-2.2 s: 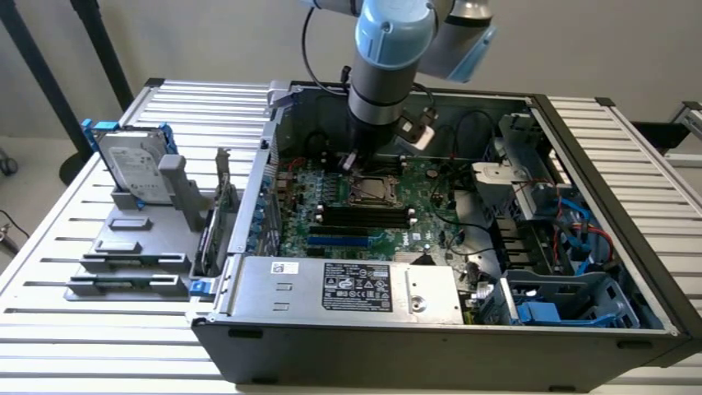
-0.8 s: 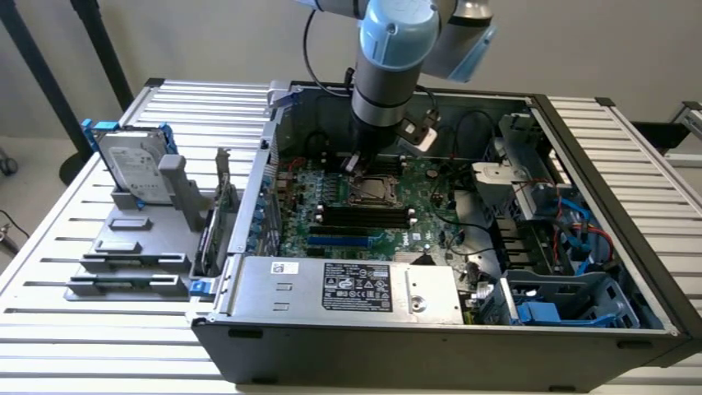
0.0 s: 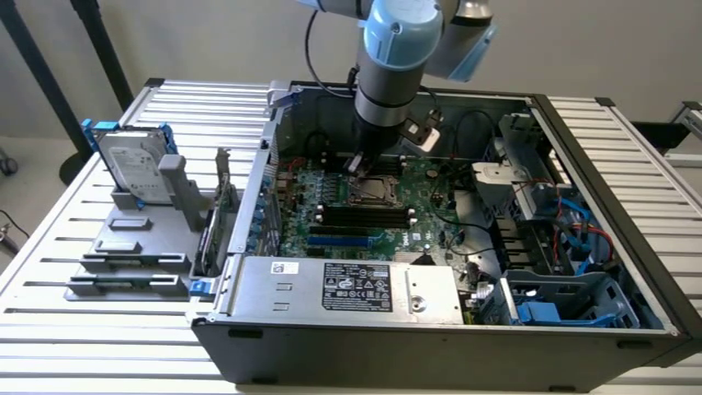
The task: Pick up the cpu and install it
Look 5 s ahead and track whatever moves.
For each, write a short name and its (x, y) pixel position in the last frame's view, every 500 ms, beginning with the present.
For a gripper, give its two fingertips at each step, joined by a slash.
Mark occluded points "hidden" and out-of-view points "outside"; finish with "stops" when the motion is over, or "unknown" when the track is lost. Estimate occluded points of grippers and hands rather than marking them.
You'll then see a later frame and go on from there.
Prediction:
gripper: (364, 173)/(365, 172) (368, 173)/(368, 173) (372, 173)/(372, 173) (376, 173)/(376, 173) (378, 173)/(379, 173) (379, 172)/(379, 172) (379, 170)/(379, 170) (378, 169)/(378, 169) (377, 172)/(377, 171) (375, 176)/(376, 175) (374, 180)/(374, 180)

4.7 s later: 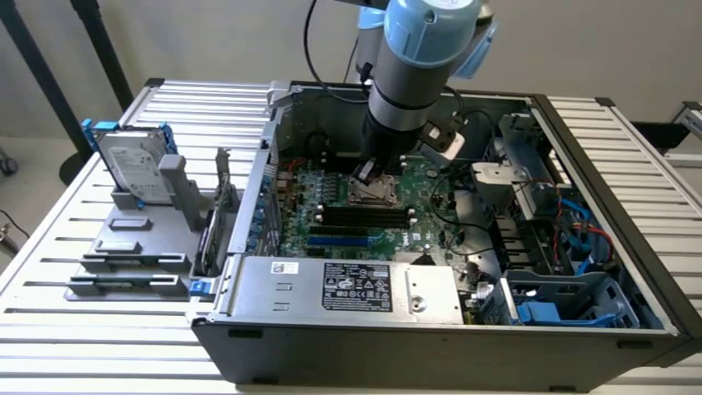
gripper: (375, 177)/(375, 177) (373, 182)/(373, 182) (371, 185)/(371, 185) (364, 184)/(364, 184) (357, 183)/(358, 183) (355, 184)/(355, 184) (354, 188)/(354, 187) (351, 190)/(351, 189) (349, 190)/(349, 190) stops

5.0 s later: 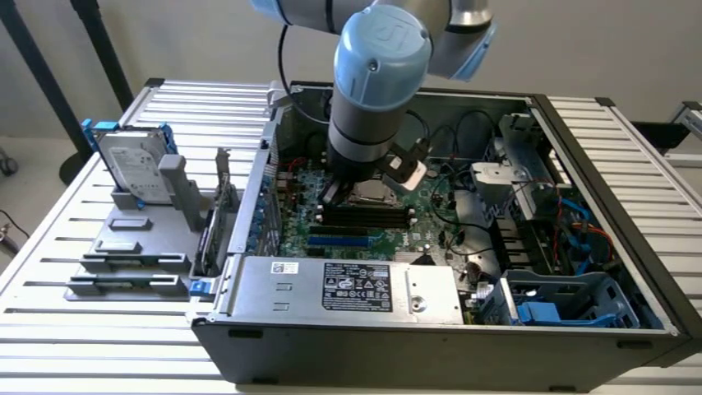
gripper: (345, 194)/(345, 193) (344, 195)/(344, 195) (344, 197)/(344, 196) (343, 198)/(344, 198) (343, 199)/(343, 198) (342, 199)/(343, 199) (341, 201)/(341, 201) (341, 198)/(341, 198) (341, 188)/(341, 187) (341, 178)/(341, 178) (340, 173)/(340, 173)

